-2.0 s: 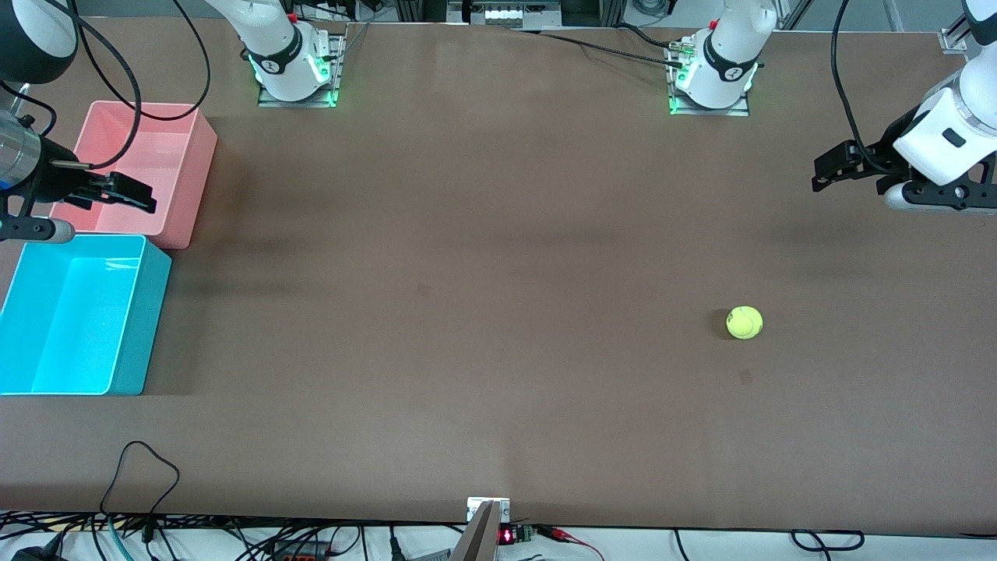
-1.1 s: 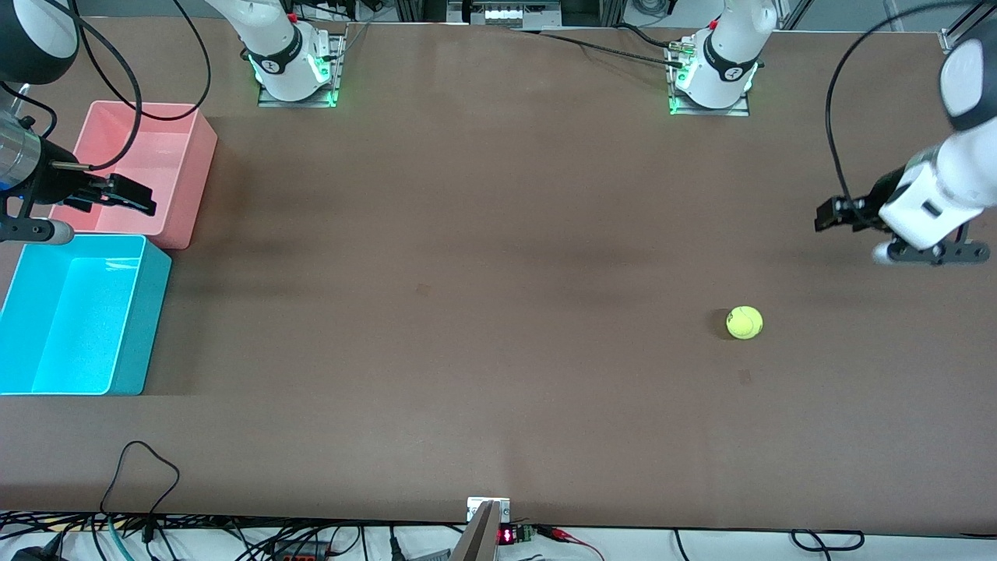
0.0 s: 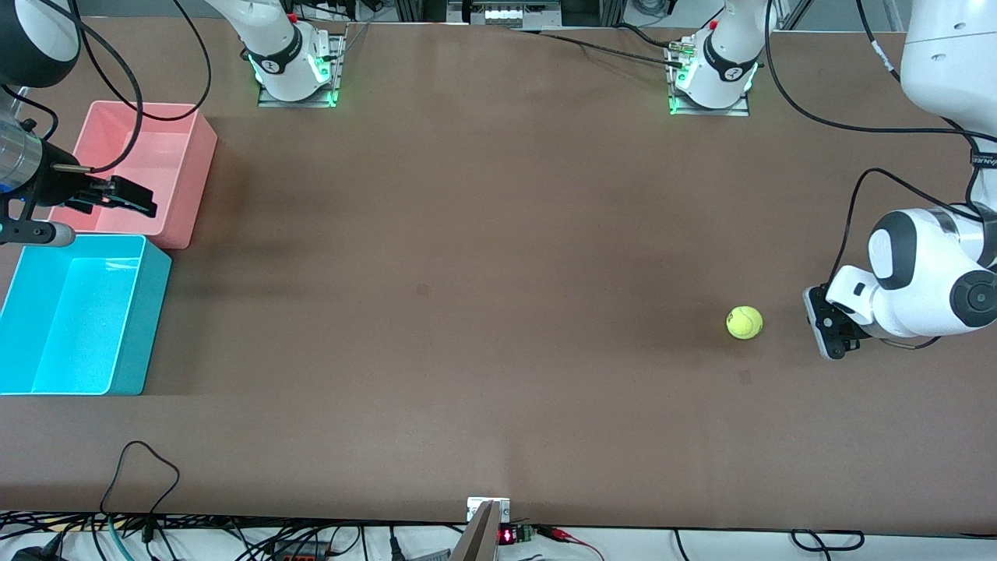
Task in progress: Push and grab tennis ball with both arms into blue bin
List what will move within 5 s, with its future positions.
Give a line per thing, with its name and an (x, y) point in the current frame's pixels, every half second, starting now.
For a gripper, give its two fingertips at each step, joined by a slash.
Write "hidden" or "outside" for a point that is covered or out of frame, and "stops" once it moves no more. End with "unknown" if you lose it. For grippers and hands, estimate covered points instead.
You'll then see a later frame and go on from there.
yellow tennis ball: (745, 323) (745, 323) (745, 323) (697, 319) (614, 312) (513, 298) (437, 283) (376, 271) (355, 264) (334, 257) (319, 252)
robot's left gripper: (809, 318)/(809, 319) (804, 326)/(804, 326) (812, 327)/(812, 327) (752, 324)/(752, 324) (705, 330)/(705, 331) (811, 347)/(811, 348) (807, 334)/(808, 334) (790, 298)/(816, 316) (862, 271)/(933, 281) (864, 228)/(925, 230) (837, 214)/(894, 216)
robot's right gripper: (94, 209)/(152, 212) (95, 209)/(153, 212) (102, 212)/(159, 215) (140, 232)/(191, 234) (187, 244)/(232, 245) (210, 255)/(253, 255) (229, 259)/(271, 256) (235, 266)/(273, 248) stops

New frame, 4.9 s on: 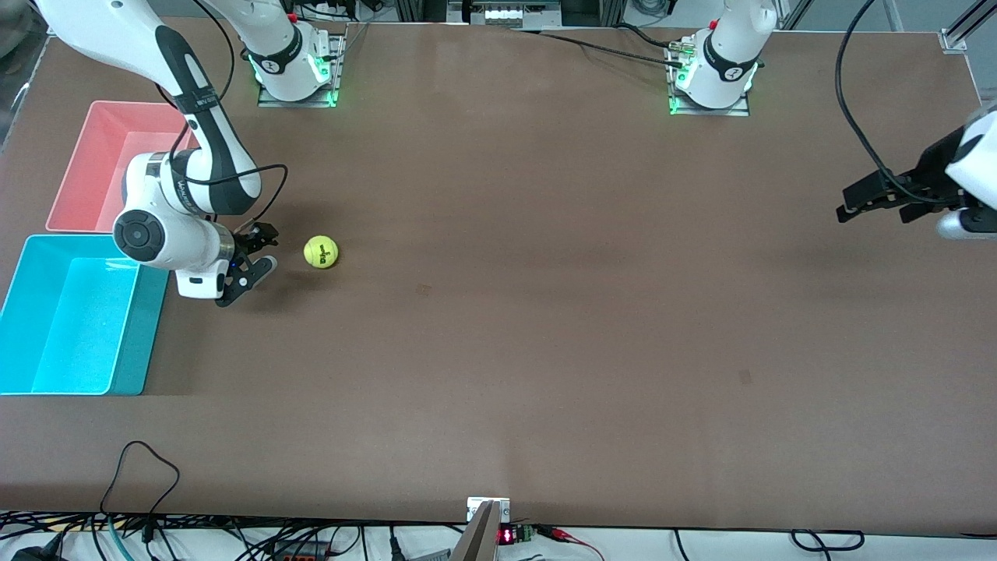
robot's right gripper: (240, 270)/(271, 243) (264, 271)/(294, 241) (286, 251)/(314, 220) (300, 248)/(326, 217) (307, 254)/(331, 223) (310, 259)/(334, 229) (322, 258)/(346, 227) (322, 257)/(346, 227) (317, 258)/(342, 228) (321, 256)/(339, 233) (306, 265)/(326, 244)

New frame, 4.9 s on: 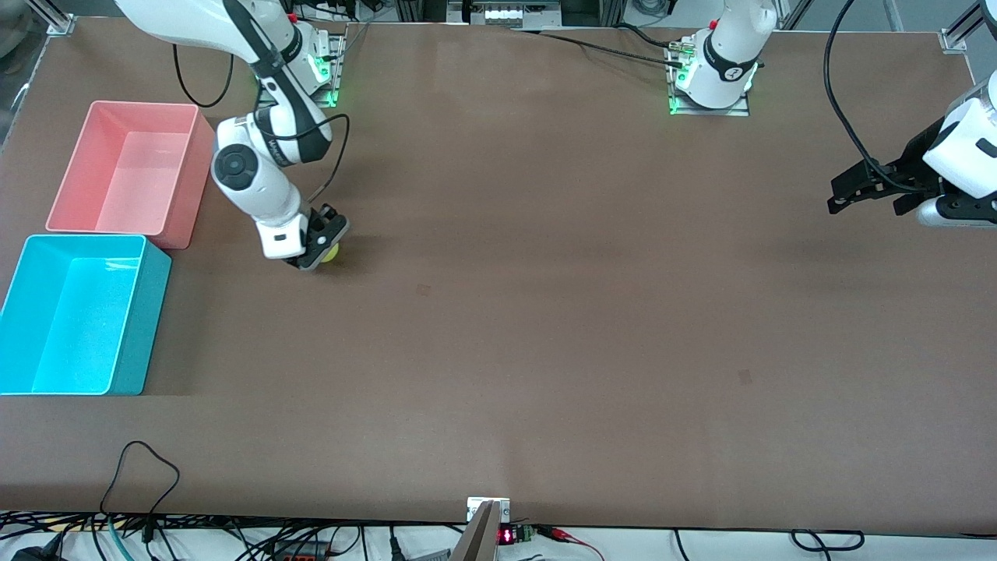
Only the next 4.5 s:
yellow tennis ball: (322, 246) (209, 263) (95, 257) (101, 259) (105, 261) stops
robot's right gripper: (315, 262)/(333, 241) (194, 275)/(222, 257) (78, 266)/(112, 256) (90, 266)/(121, 258) (94, 268)/(124, 261) (87, 270)/(129, 260) (43, 290)/(94, 274) (32, 233)/(94, 217) (42, 192)/(108, 181) (58, 187)/(121, 177)

